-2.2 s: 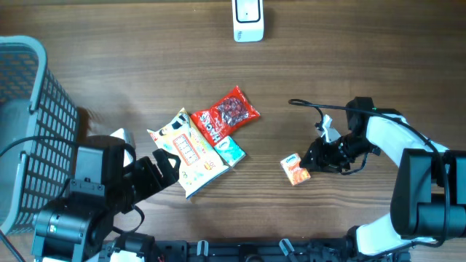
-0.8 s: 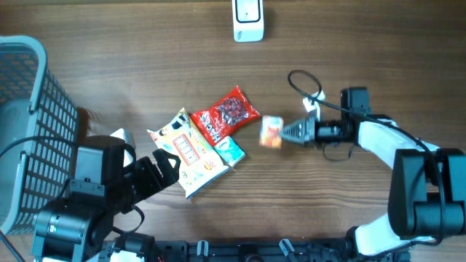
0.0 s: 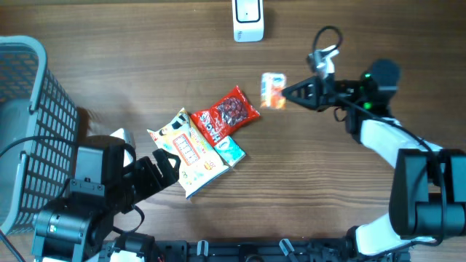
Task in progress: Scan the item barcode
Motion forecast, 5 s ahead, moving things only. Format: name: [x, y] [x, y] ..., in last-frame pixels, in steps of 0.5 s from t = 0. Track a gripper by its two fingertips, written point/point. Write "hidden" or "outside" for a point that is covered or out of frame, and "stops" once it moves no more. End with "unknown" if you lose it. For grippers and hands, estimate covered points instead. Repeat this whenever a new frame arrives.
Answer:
small orange tissue pack: [273, 91] [295, 80] [272, 93] [268, 95] [277, 91] [277, 91] [268, 87] [287, 63] [283, 57] [258, 47] hidden
robot's right gripper: [284, 92]/[284, 92] [314, 80]/[314, 80] [280, 92]/[280, 92] [280, 73]/[280, 73] [318, 37]/[324, 38] [266, 85]/[290, 88] [281, 91]/[282, 91] [296, 65]/[296, 65] [297, 64]/[297, 64] [265, 37]/[265, 37] outside

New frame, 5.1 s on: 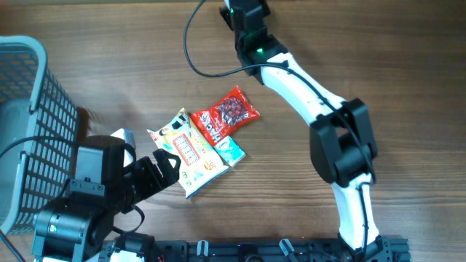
small teal tissue pack: [229, 151] [229, 151] [229, 151] [229, 151] [230, 153] [231, 159] [230, 160] [258, 155] [278, 151] [278, 151] [272, 150]
robot's right gripper: outside [291, 4]/[292, 4] [434, 99]/[448, 104] [340, 14]/[368, 26] [230, 146]/[243, 145] [240, 158]/[255, 158] [233, 159]/[234, 159] [258, 138]/[259, 138] [259, 146]/[291, 139] [266, 153]/[276, 150] [270, 154]/[274, 153]

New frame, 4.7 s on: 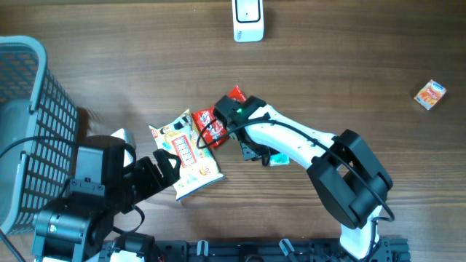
small teal tissue pack: [278, 151] [268, 149] [259, 146] [265, 151] [266, 150] [265, 145] [262, 134] [271, 88] [278, 51] [281, 32] [263, 14]
robot's right gripper: [265, 152]/[274, 149] [271, 152]/[271, 152] [239, 135]/[240, 135] [268, 148]/[269, 148] [292, 139]/[305, 145] [270, 146]/[277, 147] [267, 142]/[268, 142] [280, 69]/[280, 69] [283, 60]/[283, 60] [290, 35]/[290, 35] outside

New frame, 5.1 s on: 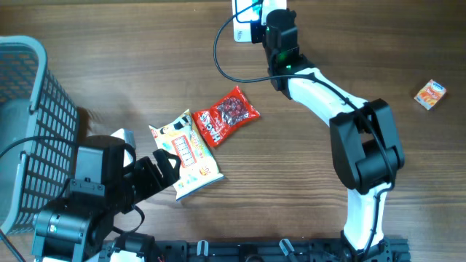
small teal tissue pack: [259, 10] hidden [461, 71] hidden hidden hidden hidden hidden hidden hidden hidden
red Hacks candy bag: [226, 116] [226, 116] [226, 116] [226, 116] [226, 116] [238, 123] [273, 152] [273, 152] [273, 152] [276, 152] [284, 152]
robot's left gripper: [145, 178]/[179, 160] [145, 178]/[179, 160] [145, 178]/[179, 160] [145, 178]/[179, 160] [145, 178]/[179, 160] [145, 178]/[179, 160] [145, 178]/[179, 160] [146, 191]/[180, 172] [157, 159]/[188, 143] [229, 141]/[251, 133] [263, 161]/[276, 161]
robot's right gripper: [265, 5]/[266, 5] outside [456, 70]/[462, 69] [407, 23]/[448, 35] [237, 77]/[250, 75] [241, 121]/[241, 121] [316, 90]/[352, 101] [332, 90]/[368, 105] stops

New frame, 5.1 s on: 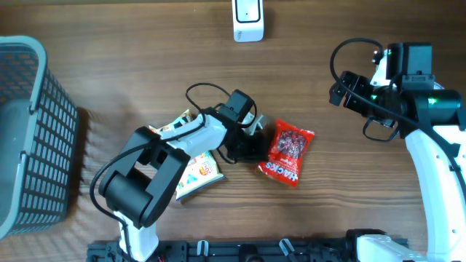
red Hacks candy bag: [286, 152] [284, 152] [286, 153] [290, 155] [288, 155] [267, 148] [206, 120] [239, 144] [187, 98] [212, 116] [232, 133]
robot's left gripper: [267, 161]/[270, 161] [227, 128]/[227, 128] [252, 142]/[280, 142] [276, 152]/[296, 151] [276, 152]/[296, 150] [278, 152]/[282, 152] [202, 113]/[207, 113] [237, 141]/[244, 144] [192, 106]/[192, 106] [238, 132]/[242, 133] [177, 100]/[218, 88]
robot's right gripper: [332, 90]/[367, 105] [334, 82]/[366, 102] [336, 90]/[371, 108] [324, 149]/[330, 154] [302, 154]/[302, 155] [294, 156]/[294, 156] [304, 144]/[306, 145] [304, 144]/[307, 147] [311, 136]/[314, 137] [334, 137]/[335, 137] [333, 113]/[333, 113]

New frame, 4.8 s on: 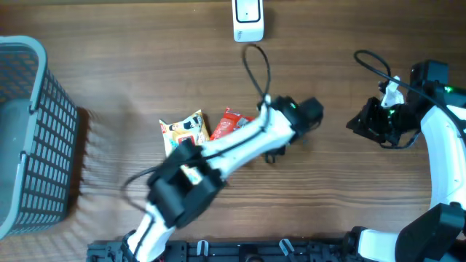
red Hacks candy bag: [232, 131] [232, 135] [265, 143] [281, 148] [290, 151] [286, 147] [285, 127] [266, 98] [260, 63] [267, 25] [271, 2]
robot's left gripper: [249, 143]/[259, 145] [113, 122]/[150, 97] [118, 127]/[155, 103] [158, 134]/[193, 116] [173, 128]/[209, 112] [173, 129]/[208, 112] [173, 128]/[208, 111] [146, 121]/[176, 96] stops
robot's right gripper: [348, 126]/[353, 129] [226, 115]/[227, 115] [261, 140]/[261, 140] [270, 141]/[270, 141] [299, 130]/[325, 140] [288, 152]/[300, 158] [295, 149]/[296, 150] [268, 97]/[268, 96] [268, 87]/[268, 87] [284, 19]/[285, 19] [250, 2]/[250, 1]

